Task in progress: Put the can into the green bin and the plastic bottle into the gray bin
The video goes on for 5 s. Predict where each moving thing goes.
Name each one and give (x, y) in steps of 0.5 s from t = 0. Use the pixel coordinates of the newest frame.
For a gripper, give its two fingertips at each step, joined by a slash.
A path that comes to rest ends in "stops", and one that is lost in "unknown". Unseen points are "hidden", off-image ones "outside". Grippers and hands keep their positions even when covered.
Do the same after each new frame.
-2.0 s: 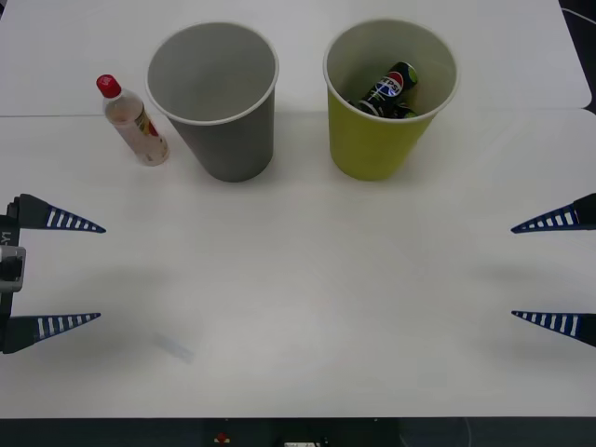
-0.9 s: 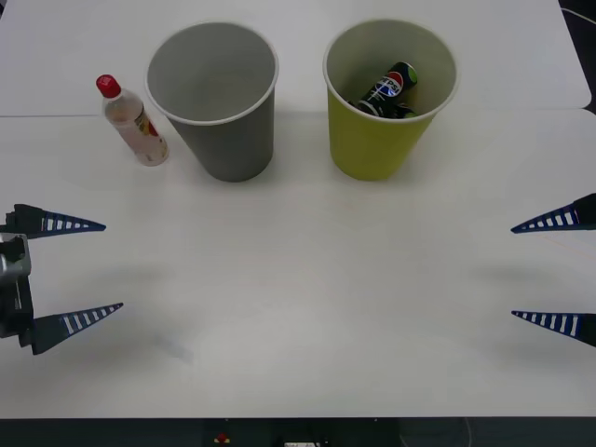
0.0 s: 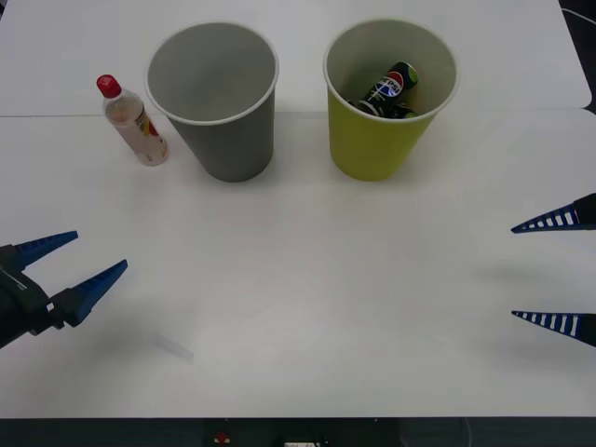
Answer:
robot's left gripper: (121, 265)/(75, 238) (103, 250)/(54, 239) (109, 221)/(53, 207) (127, 199)/(76, 189) (140, 179)/(93, 171) (150, 156)/(102, 149) (157, 137)/(109, 131) (161, 124)/(111, 120) (150, 123)/(123, 121) (142, 122)/(133, 121) (135, 122)/(127, 120)

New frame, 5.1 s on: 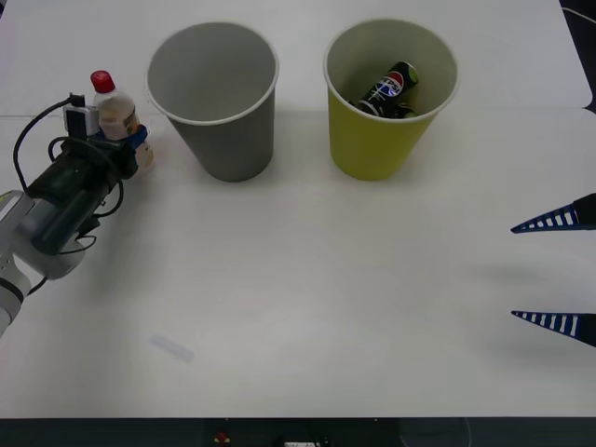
plastic bottle with red cap: (122, 124) (112, 133) (88, 146) (66, 146) (68, 124) (92, 67) (119, 34) (166, 19) (195, 15) (206, 48) (220, 121)
robot's left gripper: (131, 126)/(122, 124) (125, 134)/(116, 132) (104, 153)/(96, 151) (84, 157)/(75, 154) (85, 137)/(76, 133) (109, 80)/(100, 75) (133, 50)/(124, 44) (179, 30)/(169, 23) (206, 24)/(197, 17) (223, 37)/(189, 7) (215, 45)/outside

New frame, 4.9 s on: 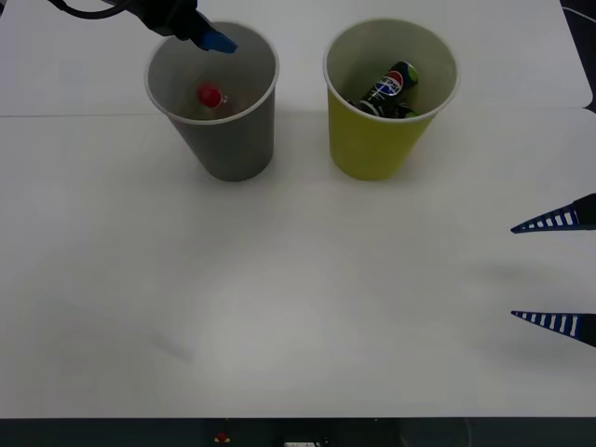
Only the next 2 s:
plastic bottle with red cap: (220, 117) (220, 129) stops
robot's left gripper: (224, 43)/outside (173, 68)/(138, 19) (100, 126)/(82, 68) (70, 198)/(66, 130) (50, 272)/(59, 198)

